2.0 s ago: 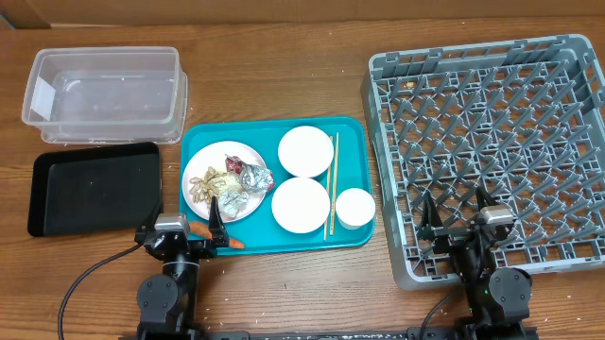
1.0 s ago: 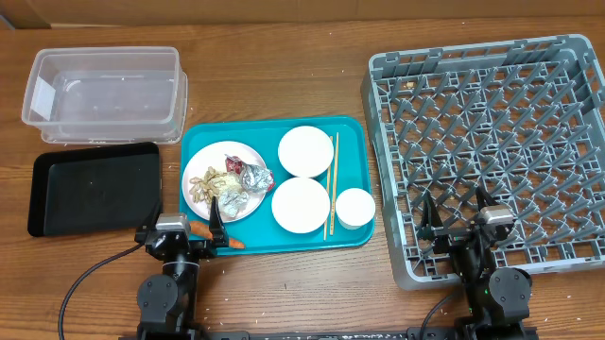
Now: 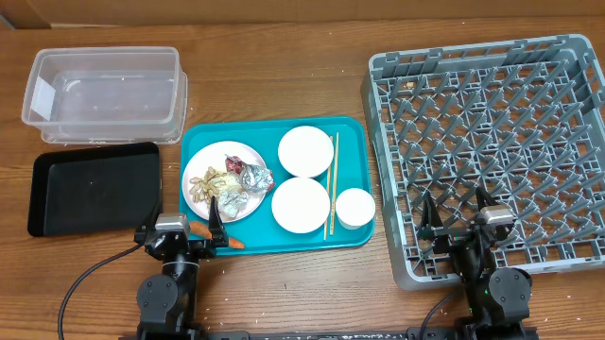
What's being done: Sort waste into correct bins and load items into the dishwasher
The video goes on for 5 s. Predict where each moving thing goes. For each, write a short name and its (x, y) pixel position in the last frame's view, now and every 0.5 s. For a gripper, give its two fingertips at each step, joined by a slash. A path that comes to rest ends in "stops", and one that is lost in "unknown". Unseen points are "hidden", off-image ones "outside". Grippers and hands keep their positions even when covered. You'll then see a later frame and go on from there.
red and silver foil wrapper: (250, 175) (250, 175) (250, 175) (250, 175) (250, 175) (249, 175) (242, 167) (197, 116) (145, 90) (143, 102) (141, 109)
robot's left gripper: (162, 201)/(213, 198) (160, 201)/(211, 198) (157, 166)/(211, 165) (190, 142)/(238, 144) (203, 153)/(248, 149) (226, 175)/(258, 168) (248, 166)/(248, 166) (185, 93)/(185, 93) (115, 77)/(131, 69) (174, 115)/(193, 107) (235, 175)/(258, 172)
robot's right gripper: (427, 194)/(475, 188) (429, 193)/(474, 191) (433, 172)/(482, 175) (419, 156)/(467, 162) (415, 157)/(462, 163) stops

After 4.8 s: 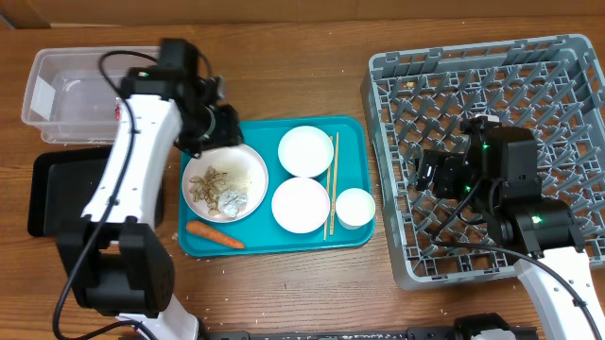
crumpled white napkin: (233, 200) (233, 200) (228, 201) (226, 204) (226, 204) (225, 202) hidden hidden hidden (129, 111) (122, 109)
robot's left gripper: (222, 147)/(243, 143) (233, 197)/(256, 195) (230, 196)/(246, 196) (213, 178)/(242, 178) (218, 197)/(242, 197) (230, 197)/(232, 197) (227, 173)/(227, 173) (150, 91)/(150, 91) (114, 74)/(115, 74) (124, 90)/(146, 80) (209, 98)/(237, 92)

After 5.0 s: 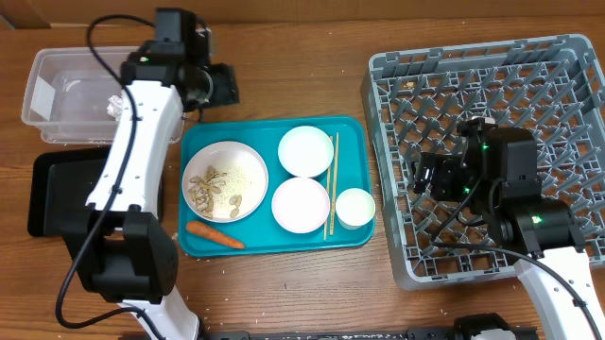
white cup: (355, 208) (355, 208) (355, 208) (355, 208) (355, 208) (353, 192) (350, 172) (357, 128) (368, 89) (379, 97) (386, 101)
robot's left gripper: (209, 98)/(237, 92) (213, 128)/(239, 123) (231, 128)/(258, 125) (302, 155)/(329, 167) (319, 179)/(343, 197) (328, 191)/(339, 198) (335, 186)/(335, 186) (330, 83)/(330, 83) (353, 90)/(353, 90) (358, 93)/(358, 93) (372, 102)/(372, 102)
robot's right gripper: (410, 162)/(455, 166) (352, 190)/(389, 181) (344, 187)/(388, 176) (438, 156)/(485, 173) (451, 158)/(497, 179) (451, 160)/(497, 180) (451, 160)/(497, 180) (403, 138)/(441, 130) (382, 132)/(399, 96) (385, 135)/(395, 92) (385, 133)/(396, 88)

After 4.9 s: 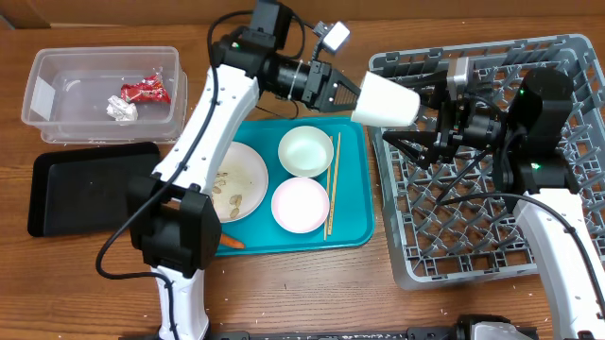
white cup: (386, 101) (386, 103) (387, 105) (388, 104) (438, 97) (546, 148) (589, 190) (582, 205) (579, 202) (579, 202) hidden
robot's left gripper: (370, 101)/(370, 101) (372, 102)/(372, 102) (372, 103)/(372, 102) (350, 100)/(361, 99) (258, 100)/(276, 95) (202, 81)/(225, 78) (199, 82)/(223, 78) (198, 83)/(225, 79) (197, 83)/(225, 79) (219, 85)/(255, 83) (243, 108)/(276, 108)
robot's right gripper: (385, 134)/(395, 89) (386, 126)/(396, 90) (387, 125)/(394, 95) (387, 120)/(398, 97) (431, 98)/(454, 99) (571, 134)/(594, 157) (600, 187)/outside (596, 183)/outside (595, 180)/outside (521, 118)/(542, 134) (382, 116)/(410, 110)

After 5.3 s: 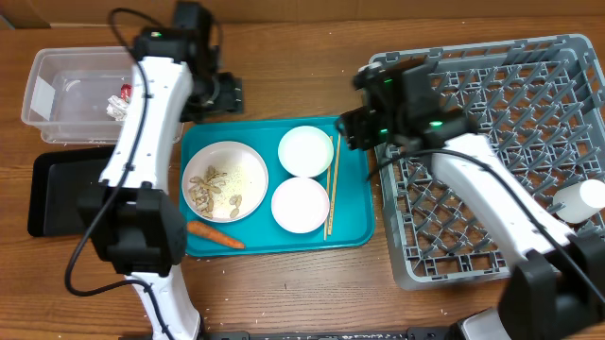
white cup: (579, 202) (579, 202) (579, 202) (579, 202) (579, 202) (579, 202) (579, 202) (579, 202) (581, 198) (583, 193) (586, 190)
white bowl: (305, 151) (305, 152) (305, 154) (305, 157) (304, 135) (435, 26) hidden hidden hidden (554, 64) hidden
robot's left gripper: (204, 117)/(238, 110) (180, 119)/(213, 109) (180, 119)/(213, 109) (180, 119)/(214, 109) (179, 119)/(214, 109) (179, 116)/(214, 106) stops
robot's right gripper: (336, 126)/(362, 116) (324, 146)/(345, 139) (327, 151)/(337, 148) (331, 152)/(332, 152) (333, 125)/(333, 125) (504, 32)/(504, 32) outside outside (570, 93)/(571, 93) (536, 111)/(542, 111) (488, 105)/(511, 109)

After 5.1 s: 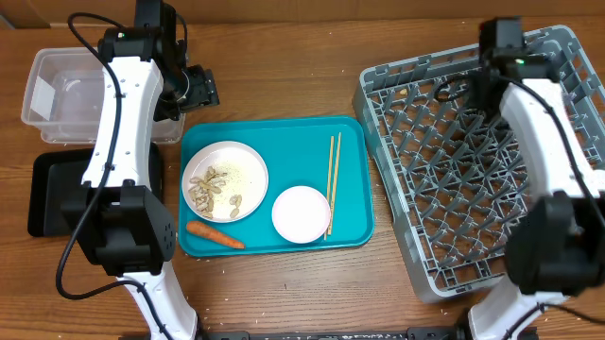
white cup: (586, 190) (586, 190) (586, 190) (585, 192) (583, 197) (580, 202) stops
pale pink bowl: (301, 214) (301, 214) (301, 214) (301, 214) (301, 214) (301, 214) (301, 214) (301, 214) (302, 201) (303, 185) (304, 169)
robot's right gripper: (482, 97)/(503, 101) (418, 137)/(423, 137) (392, 140)/(398, 140) (388, 112)/(393, 113) (399, 121)/(403, 122) (401, 101)/(406, 102) (396, 97)/(410, 99) (342, 163)/(362, 158) (321, 207)/(339, 198) (329, 211)/(329, 210) (334, 158)/(335, 158)

